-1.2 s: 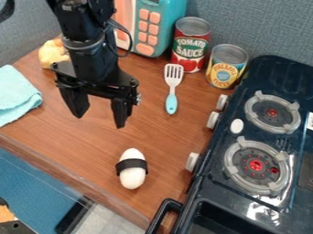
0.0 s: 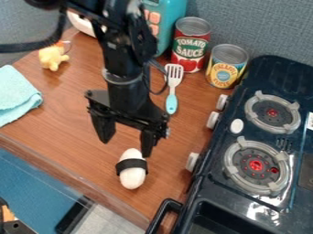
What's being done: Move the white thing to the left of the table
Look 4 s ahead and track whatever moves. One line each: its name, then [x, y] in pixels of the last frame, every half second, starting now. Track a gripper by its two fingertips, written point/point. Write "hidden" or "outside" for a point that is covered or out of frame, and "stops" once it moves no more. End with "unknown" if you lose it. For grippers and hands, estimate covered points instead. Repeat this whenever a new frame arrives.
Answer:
white toy sushi with black band: [132, 169] [126, 171] [119, 173] [115, 168] [111, 129] [103, 58] [92, 54] [87, 71] [80, 82]
black robot gripper: [105, 143]/[146, 157] [102, 159]/[141, 171] [99, 175]/[136, 185] [99, 176]/[130, 185] [98, 137]/[124, 144] [91, 67]/[117, 71] [80, 62]/[103, 66] [75, 79]/[98, 81] [67, 91]/[92, 91]

